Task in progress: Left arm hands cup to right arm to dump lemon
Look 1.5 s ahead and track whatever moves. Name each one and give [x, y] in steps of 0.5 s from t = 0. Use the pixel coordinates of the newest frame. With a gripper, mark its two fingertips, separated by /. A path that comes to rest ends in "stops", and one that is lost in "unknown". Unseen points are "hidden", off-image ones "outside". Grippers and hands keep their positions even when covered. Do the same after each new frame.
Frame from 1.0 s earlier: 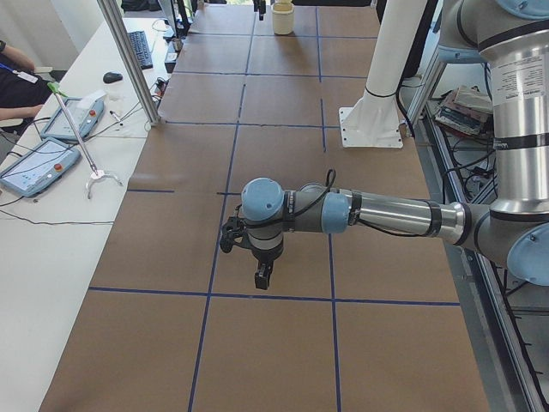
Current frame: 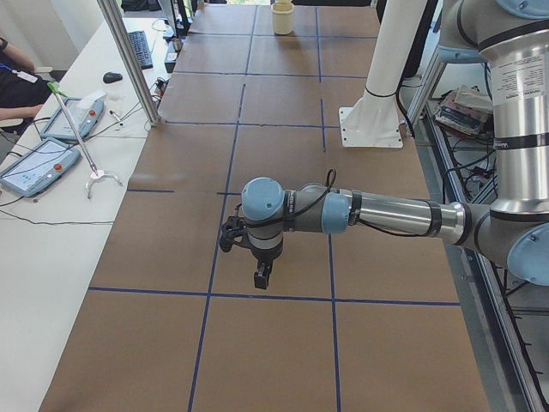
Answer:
robot's left gripper: [265, 284]/[273, 254] [267, 286]/[274, 256] [271, 289]/[278, 259] [274, 291]/[280, 261]

